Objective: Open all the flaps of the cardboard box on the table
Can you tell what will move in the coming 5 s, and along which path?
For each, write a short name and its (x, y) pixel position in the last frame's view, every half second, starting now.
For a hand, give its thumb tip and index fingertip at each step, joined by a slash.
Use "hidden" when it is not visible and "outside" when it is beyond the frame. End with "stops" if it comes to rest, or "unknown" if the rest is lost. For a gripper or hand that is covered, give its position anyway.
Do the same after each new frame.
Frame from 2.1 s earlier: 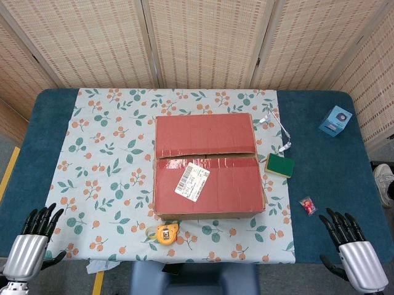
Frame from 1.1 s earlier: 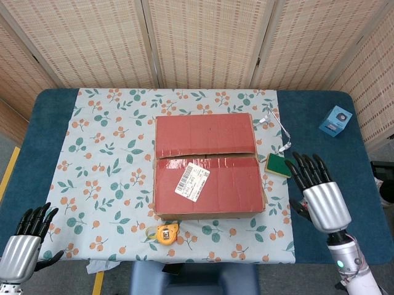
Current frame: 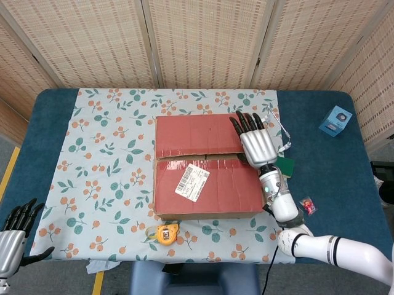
left robot hand: (54, 248)/(44, 203) (53, 247)/(42, 203) (48, 243)/(36, 200) (43, 242)/(28, 200) (45, 242)/(31, 199) (48, 240)/(36, 198) (48, 239)/(36, 197) (48, 239)/(35, 197) (49, 239)/(37, 197) (52, 239)/(42, 197) (55, 240)/(47, 197)
right robot hand: (238, 154)/(230, 117) (233, 138)/(227, 94) (242, 104)/(244, 61) (245, 93)/(248, 52) (247, 125)/(244, 82) (259, 153)/(256, 113) (254, 161)/(249, 129) (251, 167)/(242, 138) (250, 174)/(238, 143) (260, 190)/(245, 150) (275, 227)/(256, 174)

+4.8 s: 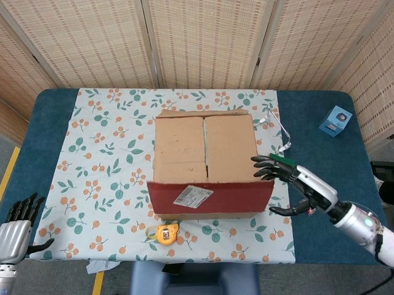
left robot hand: (54, 240)/(45, 197) (57, 240)/(50, 198) (58, 240)/(51, 198) (56, 240)/(47, 197) (52, 239)/(41, 197) (49, 239)/(37, 197) (48, 238)/(36, 196) (48, 237)/(36, 195) (50, 237)/(39, 196) (52, 238)/(42, 197) (56, 238)/(48, 197)
right robot hand: (270, 208)/(251, 159) (282, 256)/(263, 196) (280, 258)/(264, 196) (249, 194)/(253, 171) (205, 182)/(195, 148) (190, 179)/(177, 142) (194, 178)/(183, 143) (205, 176)/(195, 140) (218, 167)/(213, 147) (266, 170)/(258, 158) (297, 175)/(307, 156)

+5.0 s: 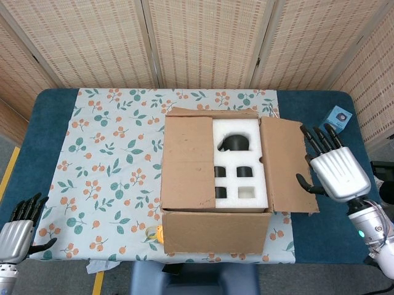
left robot hand: (56, 238)/(48, 197) (58, 229)/(52, 193) (87, 199)/(102, 185) (127, 192)/(143, 182) (171, 185)/(186, 179) (199, 176)/(212, 170) (212, 172)/(222, 168) (211, 168)/(220, 164) (207, 165)/(214, 161) stops
right robot hand: (297, 175)/(307, 156) (311, 184)/(314, 157) (358, 208)/(364, 184) (373, 212)/(383, 188) (374, 209)/(382, 185) (379, 207)/(387, 184) (382, 207)/(391, 185) (382, 206)/(391, 185) (380, 206)/(387, 184) (377, 205)/(382, 183) (376, 207)/(380, 184)

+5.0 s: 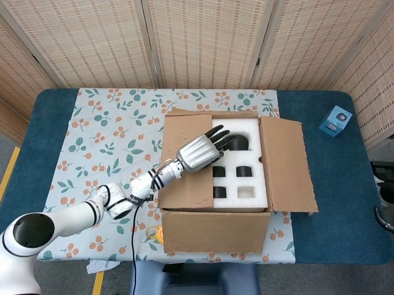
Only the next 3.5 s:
left robot hand: (206, 165)/(214, 161) (202, 158)/(213, 151) (197, 152)/(210, 143) (191, 145)/(203, 135) (176, 136)/(188, 125) (160, 128)/(171, 116) (139, 123)/(148, 110) (117, 122)/(128, 104)
right robot hand: (376, 207)/(380, 184) (372, 208)/(374, 185) (369, 209)/(371, 186) (367, 210)/(369, 186) (365, 209)/(366, 186) (363, 209)/(364, 186) (361, 208)/(362, 186) (358, 208)/(360, 186)

